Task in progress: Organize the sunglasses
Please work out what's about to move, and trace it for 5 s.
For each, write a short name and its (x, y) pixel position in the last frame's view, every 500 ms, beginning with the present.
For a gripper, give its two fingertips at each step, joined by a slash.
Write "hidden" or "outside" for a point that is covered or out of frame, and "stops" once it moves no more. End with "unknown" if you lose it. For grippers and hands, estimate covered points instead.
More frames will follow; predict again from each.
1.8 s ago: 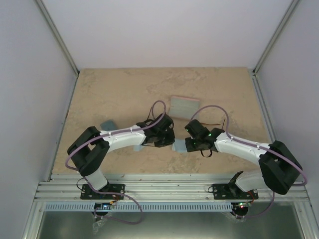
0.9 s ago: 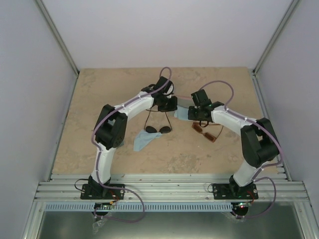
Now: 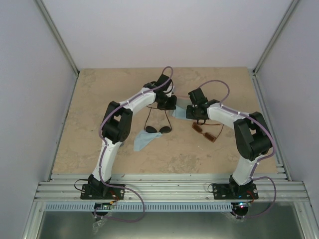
robot's left gripper: (175, 108)/(175, 108) (174, 109)/(174, 109) (174, 107)/(174, 107) (173, 110)/(173, 110) (170, 109)/(173, 108) (173, 108)/(173, 108) (173, 112)/(175, 112) (171, 112)/(175, 111) (173, 114)/(174, 113) (170, 114)/(172, 114) (162, 104)/(169, 103)
robot's right gripper: (192, 114)/(192, 114) (193, 113)/(193, 113) (192, 114)/(193, 114) (193, 115)/(194, 115) (191, 112)/(198, 113) (187, 112)/(190, 112) (185, 113)/(188, 114) (189, 115)/(196, 115) (185, 113)/(188, 113) (186, 114)/(189, 114) (186, 106)/(192, 106)

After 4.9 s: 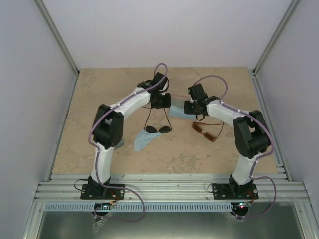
black aviator sunglasses: (158, 124) (158, 124) (158, 124) (159, 125) (156, 114) (163, 99) (163, 112) (162, 117) (163, 116) (166, 110) (163, 100)
robot's left gripper: (165, 106)/(170, 105) (140, 105)/(149, 101) (139, 104)/(148, 99) (137, 102)/(146, 97) (125, 99)/(135, 92) (108, 98)/(123, 87) (140, 94)/(151, 94) (161, 109)/(162, 109) (162, 111)/(162, 111) (162, 110)/(162, 110) (157, 94)/(157, 94)
robot's right gripper: (186, 108)/(191, 109) (167, 118)/(176, 115) (167, 123)/(173, 122) (170, 125)/(171, 124) (167, 111)/(168, 111) (177, 84)/(178, 84) (175, 92)/(175, 91) (163, 93)/(163, 92) (164, 92)/(164, 91) (164, 100)/(168, 83) (177, 100)/(186, 87)

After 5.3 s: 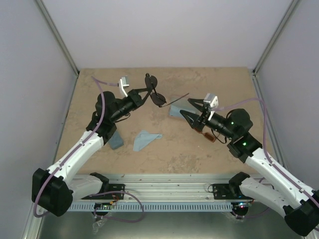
light blue folded cloth: (183, 113) (183, 113) (183, 113) (183, 113) (183, 113) (183, 113) (180, 113) (173, 113) stops
pink glasses case: (184, 108) (184, 108) (184, 108) (184, 108) (184, 108) (184, 108) (182, 109) (175, 110) stops
black aviator sunglasses: (159, 92) (159, 93) (163, 96) (168, 97) (166, 108) (165, 110) (163, 110) (163, 114) (167, 111) (167, 113) (168, 113)
robot's left gripper: (151, 89)/(151, 89) (153, 91)/(154, 91) (160, 97)/(160, 96) (164, 95)/(165, 95) (164, 106)/(164, 106) (162, 108)/(163, 108) (160, 108)/(161, 108) (160, 113)/(160, 112) (163, 109)/(164, 109) (164, 112)/(164, 112) (165, 112)/(165, 112)
robot's right gripper: (181, 110)/(188, 100) (168, 111)/(169, 110) (164, 102)/(165, 102) (186, 97)/(191, 97) (196, 109)/(200, 110) (203, 109)/(204, 110) (195, 112)/(196, 113) (186, 119)/(187, 119) (189, 120)/(190, 120) stops

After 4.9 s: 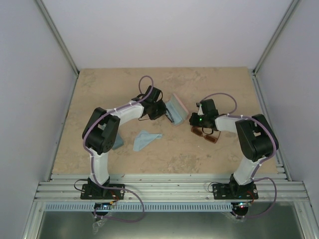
robot's left gripper: (165, 112)/(165, 112) (166, 116)/(168, 114) (168, 114)/(171, 112) (170, 111)/(174, 108) (163, 114)/(167, 112) (160, 116)/(163, 114) (163, 116)/(166, 113) (163, 116)/(166, 113) (163, 115)/(165, 113) (162, 114)/(163, 114) (164, 113)/(164, 113)
robot's right gripper: (190, 120)/(191, 121) (190, 120)/(191, 121) (190, 120)/(191, 121) (191, 121)/(194, 121) (193, 114)/(197, 114) (170, 109)/(175, 108) (173, 111)/(178, 109) (172, 111)/(174, 110) (169, 109)/(176, 105) (188, 99)/(194, 98) (180, 105)/(186, 104)

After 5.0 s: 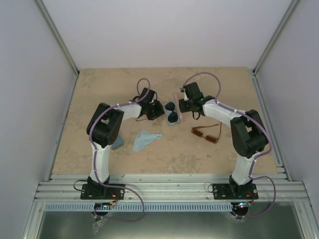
pink glasses case: (173, 111) (172, 113) (172, 113) (175, 111) (182, 107) (196, 103) (201, 102) stops
blue-grey glasses case: (112, 134) (112, 134) (112, 134) (112, 134) (112, 134) (112, 134) (112, 134) (112, 134) (113, 133) (119, 130) (154, 114)
robot's left gripper: (164, 113)/(164, 113) (164, 113)/(165, 113) (150, 103)/(153, 100) (136, 109)/(142, 104) (136, 109)/(143, 104) (134, 110)/(141, 105) (114, 119)/(129, 108) (101, 138)/(114, 127) (106, 133)/(117, 125) (110, 133)/(121, 126) (152, 113)/(163, 112)
robot's right gripper: (180, 105)/(186, 104) (172, 110)/(180, 108) (167, 114)/(182, 110) (165, 120)/(180, 116) (179, 114)/(190, 109) (194, 110)/(209, 105) (191, 96)/(208, 92) (167, 119)/(183, 112) (165, 120)/(181, 112) (167, 119)/(183, 112) (186, 114)/(203, 114)

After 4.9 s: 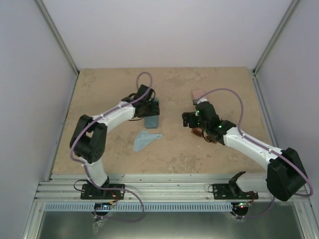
blue-grey glasses case: (152, 114) (169, 121) (172, 125) (173, 125) (166, 134) (159, 143) (159, 143) (160, 146) (161, 147) (160, 148) (160, 149)
light blue crumpled cloth: (145, 140) (145, 140) (145, 140) (145, 140) (140, 139) (135, 138) stops
robot's left gripper: (147, 112)/(159, 110) (166, 120)/(177, 120) (165, 121)/(180, 122) (157, 136)/(167, 134) (151, 137)/(161, 134) (142, 131)/(153, 125) (128, 120)/(142, 111) stops
robot's right gripper: (182, 115)/(200, 113) (192, 115)/(209, 116) (186, 113)/(203, 113) (178, 105)/(193, 104) (181, 110)/(195, 107) (170, 129)/(182, 124) (161, 122)/(173, 116) (169, 133)/(180, 127) (162, 142)/(173, 131) (160, 155)/(171, 145) (163, 159)/(172, 147)

